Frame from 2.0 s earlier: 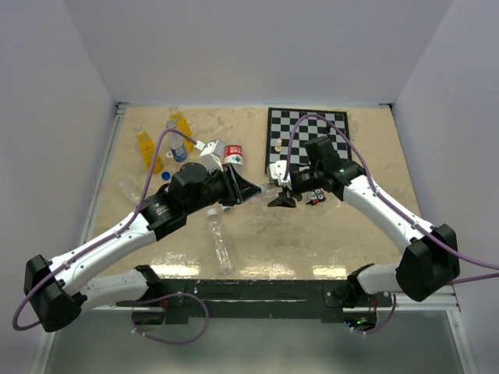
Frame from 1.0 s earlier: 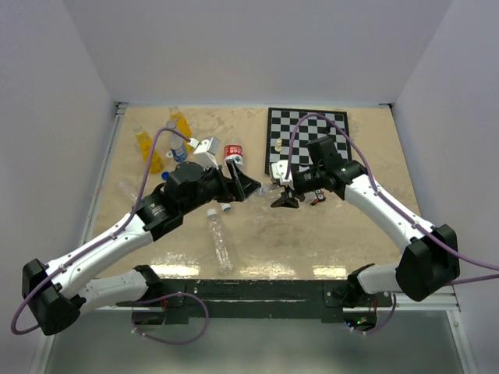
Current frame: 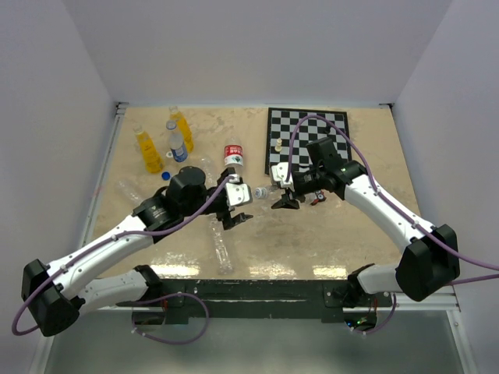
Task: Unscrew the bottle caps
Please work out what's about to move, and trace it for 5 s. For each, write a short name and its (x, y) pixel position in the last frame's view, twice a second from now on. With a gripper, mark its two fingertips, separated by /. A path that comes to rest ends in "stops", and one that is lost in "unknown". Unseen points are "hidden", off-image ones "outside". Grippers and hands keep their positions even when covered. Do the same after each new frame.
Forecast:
left gripper: (253, 216)/(233, 171) (261, 208)/(244, 175) (263, 200)/(256, 184) (264, 199)/(259, 189) (264, 199)/(260, 192) (264, 200)/(259, 192) (255, 213)/(242, 198) (255, 213)/(245, 185) (260, 209)/(255, 185) (263, 205)/(260, 188) (264, 201)/(260, 189)

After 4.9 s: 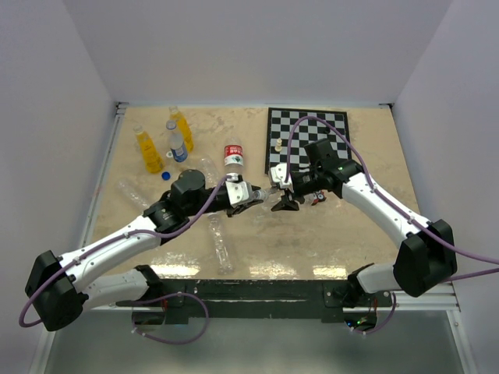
white bottle cap: (258, 194) (258, 194) hidden hidden (269, 227) (266, 228) stops
left gripper: (264, 201)/(260, 189) (261, 198)/(258, 188) (254, 189)/(252, 187) (257, 191)/(254, 188) (257, 196)/(251, 196) (248, 200)/(236, 196) (247, 202)/(230, 192) (257, 200)/(239, 188) (266, 199)/(251, 188) (269, 196)/(261, 189) (265, 195)/(260, 190)

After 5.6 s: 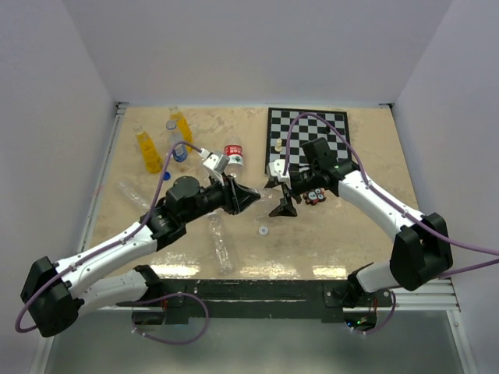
clear plastic bottle: (274, 197) (262, 202) (251, 203) (233, 192) (218, 183) hidden hidden hidden hidden hidden (181, 152)
left gripper: (260, 196)/(257, 191) (249, 199)/(245, 195) (240, 198)/(236, 194) (225, 188)/(222, 183) (204, 179)/(200, 174) (186, 175)/(183, 168) (188, 168)/(185, 159) (191, 166)/(188, 149) (194, 164)/(192, 138) (195, 160)/(185, 136) (197, 158)/(175, 138)

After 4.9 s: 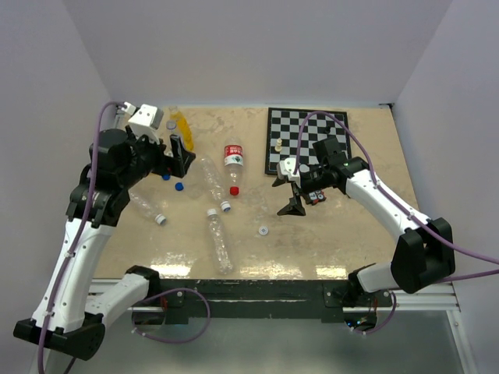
left gripper: (195, 156)/(175, 136) (236, 192)/(223, 167) (248, 217)/(243, 190) (251, 225)/(250, 198) (254, 229)/(255, 202) (257, 232)/(259, 206) (262, 236)/(269, 211) (267, 239)/(278, 217) (267, 237)/(275, 223) (266, 236)/(272, 225) (264, 236)/(270, 226)

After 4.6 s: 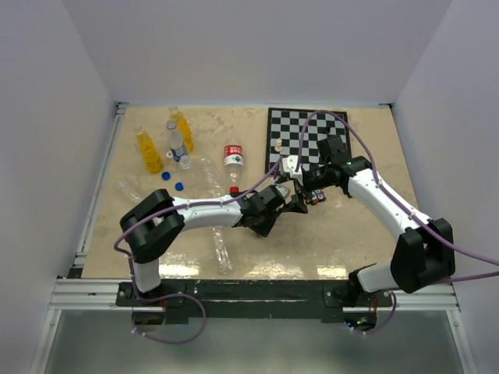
left gripper: (266, 235)/(271, 226) (263, 236)/(268, 227) (250, 236)/(256, 227) (223, 239)/(228, 230) (205, 233)/(209, 223) (189, 217)/(194, 208) (177, 210)/(182, 205) (175, 201)/(180, 193) (171, 180)/(157, 160) (176, 177)/(155, 150) (174, 187)/(158, 158)
right gripper: (280, 210)/(276, 182) (280, 210)/(276, 182) (279, 210)/(276, 182) (279, 210)/(276, 182) (279, 210)/(276, 182) (279, 210)/(276, 182) (279, 210)/(276, 182) (279, 210)/(276, 182) (280, 210)/(277, 182) (289, 200)/(292, 170) (302, 165)/(315, 140)

